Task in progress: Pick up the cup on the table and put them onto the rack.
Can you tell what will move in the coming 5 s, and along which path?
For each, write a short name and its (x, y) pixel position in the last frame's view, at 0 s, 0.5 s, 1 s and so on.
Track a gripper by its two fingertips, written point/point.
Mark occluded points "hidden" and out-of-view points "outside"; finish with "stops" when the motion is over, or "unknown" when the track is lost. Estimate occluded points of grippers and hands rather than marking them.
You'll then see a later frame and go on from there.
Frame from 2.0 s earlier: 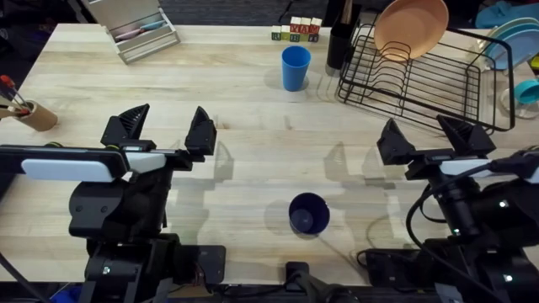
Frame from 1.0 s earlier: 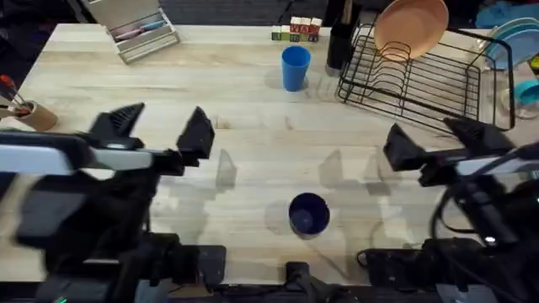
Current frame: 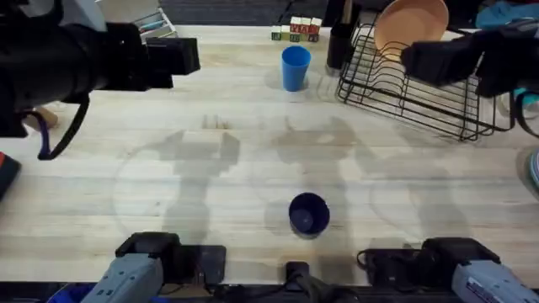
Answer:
dark navy cup: (309, 215) (309, 215) (309, 215) (309, 215) (309, 215) (309, 215) (311, 210) (318, 181) (354, 82) (376, 50) (365, 69)
robot's right gripper: (407, 45)/(457, 34) (357, 98)/(382, 70) (318, 187)/(322, 137) (324, 182)/(333, 135) (324, 192)/(331, 148) (311, 208)/(316, 170) (312, 201)/(314, 184) (313, 181)/(313, 180) (359, 55)/(359, 55) (384, 34)/(384, 34) (371, 56)/(371, 56)

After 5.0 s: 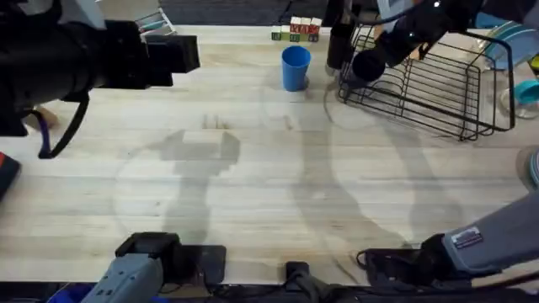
robot's right gripper: (371, 56)/(371, 56) (368, 62)/(371, 59) (363, 67)/(375, 57) (363, 62)/(381, 45) (363, 63)/(393, 34) (296, 68)/(317, 29) (281, 63)/(310, 35) (294, 36)/(332, 31) (300, 42)/(337, 41) (298, 54)/(327, 56) (299, 54)/(326, 56)

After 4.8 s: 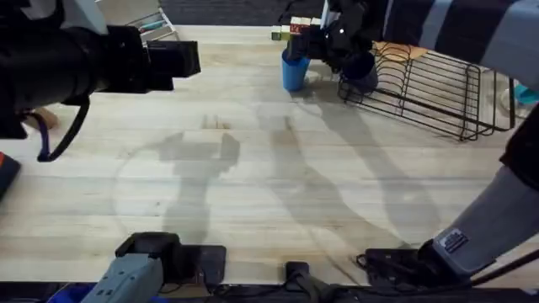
light blue cup: (296, 68) (296, 68) (296, 68) (296, 68) (296, 68) (295, 68) (308, 43) (332, 33) (352, 42) (350, 48) (353, 55)
robot's right gripper: (299, 54)/(326, 56) (300, 47)/(328, 50) (293, 39)/(322, 40) (293, 49)/(320, 49) (302, 50)/(313, 50) (307, 54)/(307, 54) (318, 33)/(318, 33) (365, 15)/(365, 15) (369, 24)/(369, 24) (366, 30)/(366, 30) (378, 23)/(378, 22)

